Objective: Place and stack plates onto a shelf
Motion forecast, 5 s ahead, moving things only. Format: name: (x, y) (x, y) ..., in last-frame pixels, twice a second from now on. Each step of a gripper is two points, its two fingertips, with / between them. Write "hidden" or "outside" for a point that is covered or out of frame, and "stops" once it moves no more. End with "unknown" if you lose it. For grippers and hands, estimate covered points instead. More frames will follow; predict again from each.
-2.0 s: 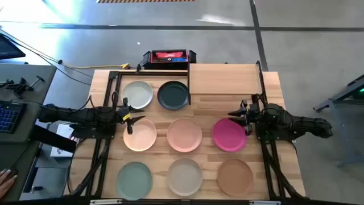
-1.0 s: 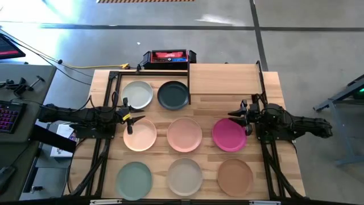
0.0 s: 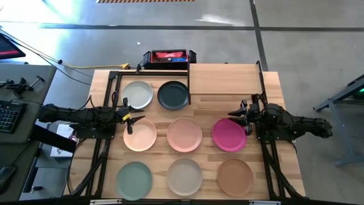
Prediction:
robot's left gripper: (145, 112)/(145, 116) (145, 112)/(145, 116) (145, 112)/(145, 116) (145, 112)/(145, 116) (145, 109)/(146, 113) (138, 96)/(139, 99) (133, 89)/(134, 92) (118, 79)/(118, 82) (117, 71)/(118, 75) (131, 77)/(133, 81) (134, 81)/(136, 85)
robot's right gripper: (228, 118)/(228, 115) (228, 118)/(228, 115) (228, 118)/(228, 115) (228, 118)/(228, 115) (228, 118)/(228, 114) (228, 115)/(228, 112) (231, 106)/(231, 104) (246, 99)/(245, 96) (253, 95)/(252, 91) (233, 97)/(234, 94) (223, 104)/(224, 101)

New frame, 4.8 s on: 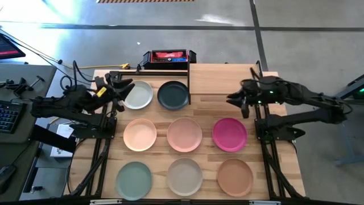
robot's left gripper: (134, 80)/(135, 84) (135, 82)/(136, 86) (135, 82)/(137, 86) (136, 85)/(138, 89) (137, 86)/(139, 90) (139, 93)/(141, 97) (141, 99)/(142, 103) stops
robot's right gripper: (226, 101)/(227, 98) (221, 107)/(222, 104) (222, 117)/(224, 114) (221, 120)/(223, 117) (222, 127)/(226, 122) (218, 141)/(223, 136) (216, 148)/(220, 143) (216, 148)/(220, 143) (215, 146)/(218, 142) (216, 146)/(219, 144) (221, 146)/(221, 146)

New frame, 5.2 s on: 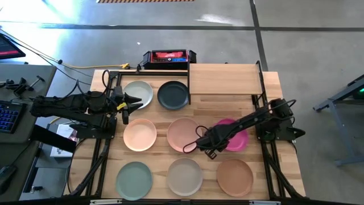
magenta plate: (231, 135) (228, 134) (221, 120) (214, 105) (219, 82) (237, 72) (243, 75) stops
robot's right gripper: (221, 146)/(221, 146) (220, 144)/(220, 144) (217, 136)/(217, 136) (211, 120)/(211, 120) (216, 100)/(216, 100) (233, 90)/(233, 90) (241, 92)/(241, 92) (239, 91)/(239, 91) (240, 89)/(240, 89) (240, 91)/(240, 91) (240, 90)/(241, 87)

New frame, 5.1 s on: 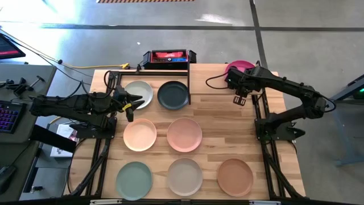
robot's left gripper: (143, 97)/(145, 101) (143, 99)/(145, 102) (147, 110)/(148, 113) (151, 124)/(152, 127) (154, 113)/(156, 115) (146, 105)/(149, 107) (144, 105)/(147, 108) (142, 105)/(145, 108) (141, 106)/(144, 108) (142, 106)/(142, 107) (143, 109)/(143, 109)
robot's right gripper: (240, 91)/(242, 87) (235, 95)/(237, 92) (230, 110)/(232, 106) (227, 115)/(228, 111) (223, 117)/(225, 114) (221, 116)/(223, 113) stops

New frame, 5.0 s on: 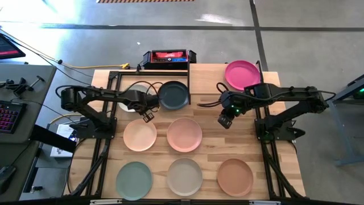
pale grey-white plate: (134, 98) (141, 101) (152, 102) (167, 112) (168, 122) (172, 128) (174, 128) (176, 128) (176, 129) (181, 126) (191, 119)
robot's left gripper: (143, 109)/(143, 109) (146, 112)/(146, 112) (151, 117)/(151, 118) (157, 127)/(157, 127) (156, 136)/(156, 136) (159, 141)/(159, 141) (162, 142)/(162, 142) (164, 141)/(164, 141) (165, 140)/(164, 141) (165, 138)/(163, 143) (168, 130)/(167, 135)
robot's right gripper: (220, 116)/(223, 113) (219, 115)/(221, 112) (219, 113)/(221, 111) (216, 112)/(220, 111) (198, 121)/(201, 120) (192, 124)/(195, 122) (191, 124)/(194, 123) (192, 124)/(194, 124) (193, 124)/(193, 124) (196, 124)/(196, 124) (205, 114)/(205, 114)

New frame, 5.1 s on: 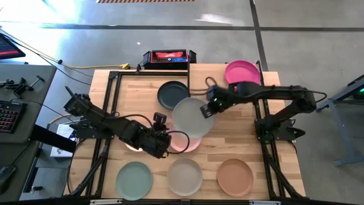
pale grey-white plate: (193, 118) (205, 103) (218, 89) (230, 75) (237, 72) (241, 69) (242, 70) (243, 70) (244, 70) (243, 71) (239, 73)
robot's left gripper: (169, 128)/(168, 133) (170, 117)/(170, 122) (170, 105)/(170, 110) (164, 92)/(165, 96) (153, 73)/(154, 77) (144, 66)/(146, 70) stops
robot's right gripper: (208, 110)/(208, 110) (228, 90)/(228, 90) (239, 79)/(239, 79) (246, 73)/(246, 73) (253, 73)/(253, 73) (258, 75)/(258, 75) (256, 81)/(256, 81) (255, 81)/(255, 81) (256, 80)/(256, 81) (256, 80)/(256, 80) (253, 82)/(253, 82)

